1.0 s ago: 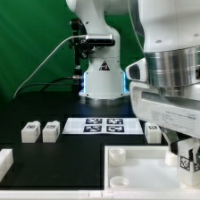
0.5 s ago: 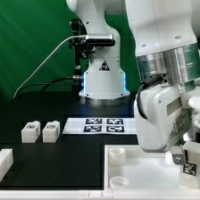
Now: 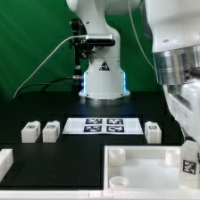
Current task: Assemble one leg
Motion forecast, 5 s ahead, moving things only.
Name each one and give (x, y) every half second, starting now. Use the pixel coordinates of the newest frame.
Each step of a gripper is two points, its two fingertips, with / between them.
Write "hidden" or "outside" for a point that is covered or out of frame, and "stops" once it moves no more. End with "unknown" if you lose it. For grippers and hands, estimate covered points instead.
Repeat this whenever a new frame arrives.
robot gripper: (189, 150)/(198, 162) (175, 155)/(198, 159) (184, 154)/(198, 165) (191, 158)/(194, 170) (179, 156)/(198, 168) (165, 160)/(198, 161) (176, 160)/(198, 161) (192, 158)/(190, 169) (188, 157)/(187, 171) (189, 151)/(192, 161) (189, 152)/(191, 162)

